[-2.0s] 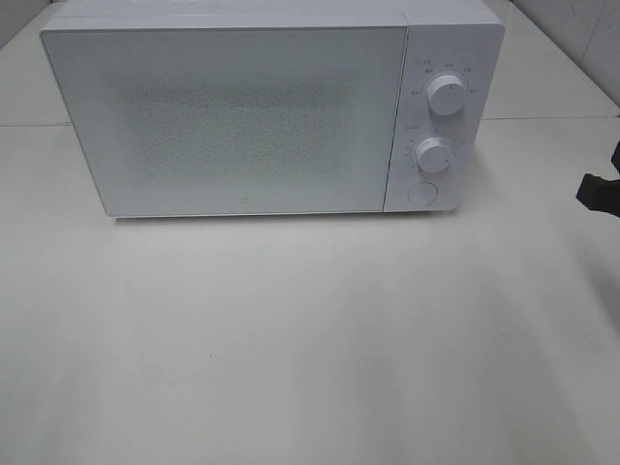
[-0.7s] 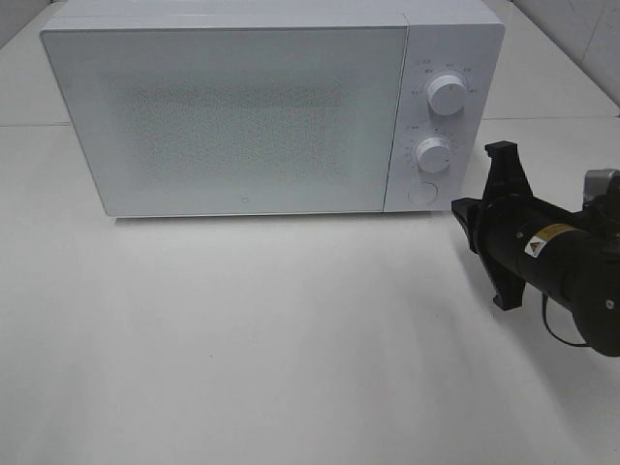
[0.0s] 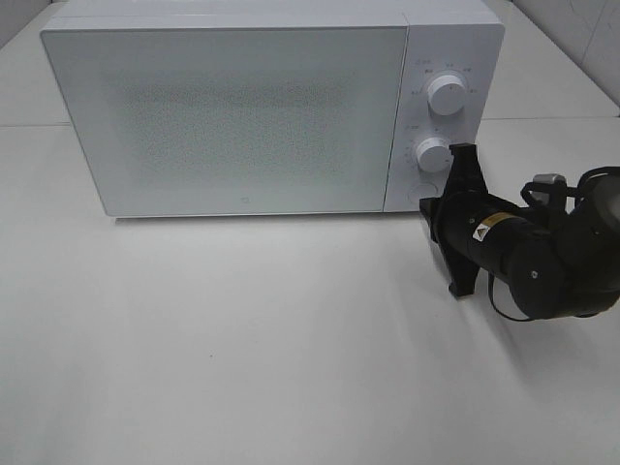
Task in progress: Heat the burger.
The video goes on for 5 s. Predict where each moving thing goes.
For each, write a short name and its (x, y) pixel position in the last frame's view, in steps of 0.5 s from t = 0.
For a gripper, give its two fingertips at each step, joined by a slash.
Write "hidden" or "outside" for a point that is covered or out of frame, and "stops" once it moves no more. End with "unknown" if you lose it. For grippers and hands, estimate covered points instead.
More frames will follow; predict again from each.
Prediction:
white microwave door: (234, 124) (234, 124) (234, 125) (225, 146) (176, 194) (141, 209) stops
right gripper: (420, 205)/(421, 200) (413, 197)/(414, 192) (413, 195)/(414, 189) (411, 196)/(412, 190) (411, 196)/(412, 190) (415, 195)/(416, 190) (428, 206)/(429, 200) (442, 217)/(445, 212) (435, 228)/(458, 245) (428, 279)/(448, 267) (412, 288)/(428, 261)

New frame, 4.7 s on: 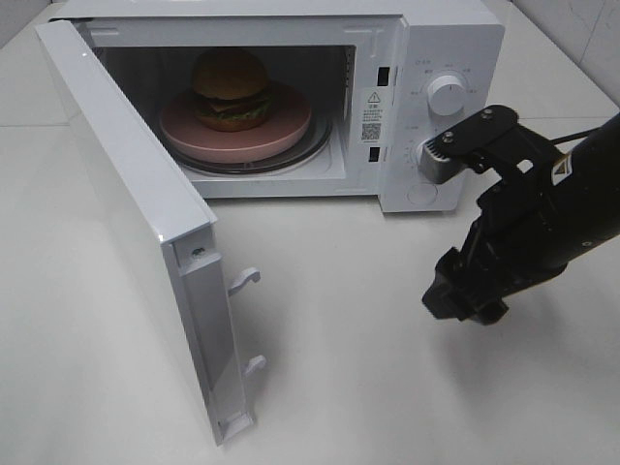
right gripper: (427, 303)/(441, 271) (405, 280)/(422, 256) (354, 249)/(367, 226) (296, 218)/(303, 192) (268, 203)/(274, 176) (254, 199)/(260, 170) (257, 188)/(261, 160) (250, 180)/(254, 155) (245, 173)/(249, 149) stops

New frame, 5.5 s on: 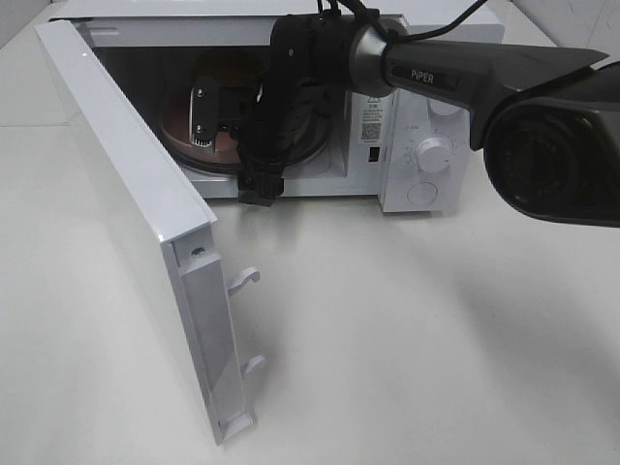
burger: (231, 89) (240, 93) (250, 97) (258, 100) (259, 97) (260, 93) (273, 95) (287, 97) (325, 107) (399, 130) (517, 143)
pink plate: (235, 122) (246, 126) (256, 130) (264, 133) (263, 129) (263, 125) (277, 133) (292, 141) (330, 158) (403, 187) (517, 202)
right gripper: (245, 171)/(247, 154) (251, 172)/(253, 156) (257, 174)/(259, 159) (263, 175)/(264, 160) (267, 173)/(269, 158) (272, 171)/(274, 155) (301, 184)/(303, 167) (330, 197)/(332, 180) (384, 219)/(386, 200) (476, 252)/(478, 232) (549, 264)/(551, 243)

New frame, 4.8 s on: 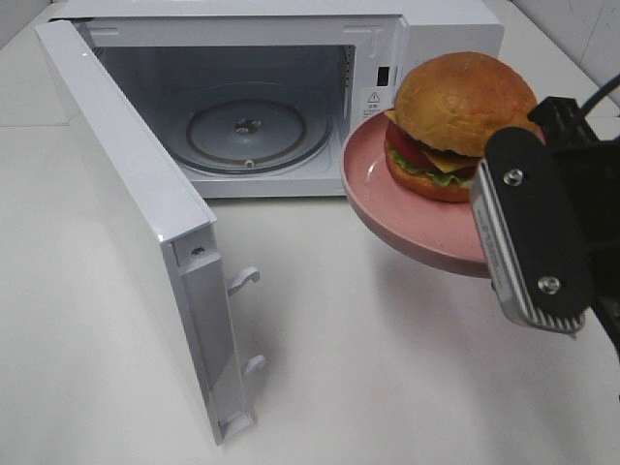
burger: (462, 128) (599, 166) hidden hidden hidden hidden hidden hidden hidden hidden hidden
pink plate: (464, 190) (596, 220) hidden hidden hidden hidden hidden hidden hidden hidden hidden
right gripper: (549, 264)/(551, 243) outside outside outside outside (616, 318)/(618, 323) (612, 291)/(617, 305) outside outside outside outside

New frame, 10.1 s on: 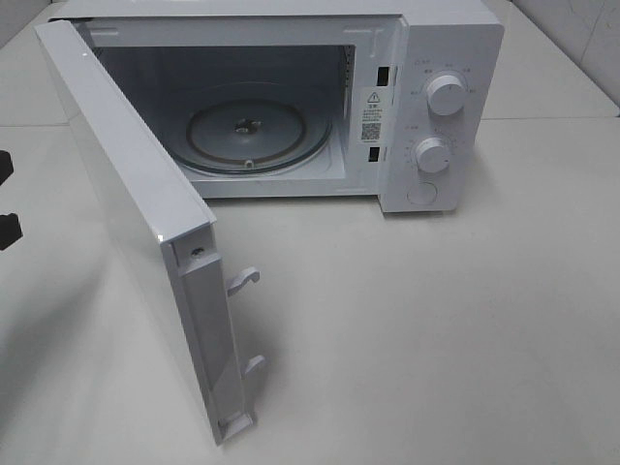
white microwave door: (140, 209) (142, 209) (178, 191) (208, 166) (229, 143) (233, 130) (234, 128) stops
left gripper: (10, 161)/(18, 226) (68, 159)/(78, 223) (115, 162)/(126, 222) (146, 149)/(163, 206) (179, 134)/(203, 186) (211, 122)/(238, 173) (231, 117)/(257, 173) (251, 112)/(278, 171) (294, 100)/(322, 161) (280, 84)/(322, 142) (249, 78)/(293, 143)

